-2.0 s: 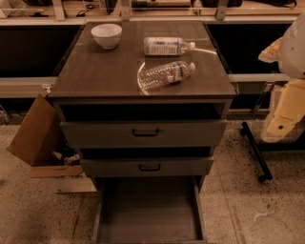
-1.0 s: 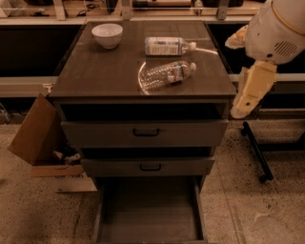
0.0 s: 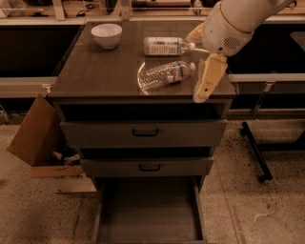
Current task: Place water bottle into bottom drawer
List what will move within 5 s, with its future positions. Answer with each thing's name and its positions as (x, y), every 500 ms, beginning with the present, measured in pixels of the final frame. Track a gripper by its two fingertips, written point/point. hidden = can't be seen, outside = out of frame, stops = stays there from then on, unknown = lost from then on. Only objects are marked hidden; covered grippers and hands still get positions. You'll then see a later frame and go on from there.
clear plastic water bottle: (166, 75) (166, 75) (166, 75) (166, 75) (166, 75) (168, 76) (173, 81) (179, 82) (182, 100) (182, 108) (180, 136)
robot gripper with yellow fingers: (198, 100)/(187, 39) (191, 100)/(180, 42) (182, 96)/(170, 41) (175, 96)/(163, 47) (171, 100)/(159, 55) (167, 99)/(158, 66) (166, 92)/(162, 71) (168, 93)/(167, 72) (169, 111)/(170, 87) (169, 119)/(171, 96) (166, 145)/(171, 123)

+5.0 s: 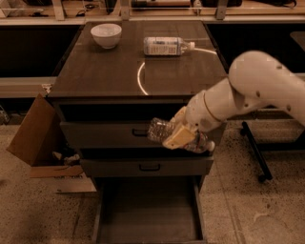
clear plastic water bottle: (180, 136) (163, 177) (153, 194) (153, 195) (155, 201) (157, 207) (159, 212) (160, 219) (162, 220) (160, 224) (154, 227)
robot gripper with yellow fingers: (166, 145)/(171, 123) (149, 184)/(155, 165) (141, 201)/(146, 184) (142, 202)/(146, 186) (144, 207)/(148, 192) (147, 212)/(151, 199) (149, 216)/(153, 203) (150, 221)/(155, 209) (151, 221)/(156, 210) (150, 225)/(158, 210) (155, 224)/(165, 206)

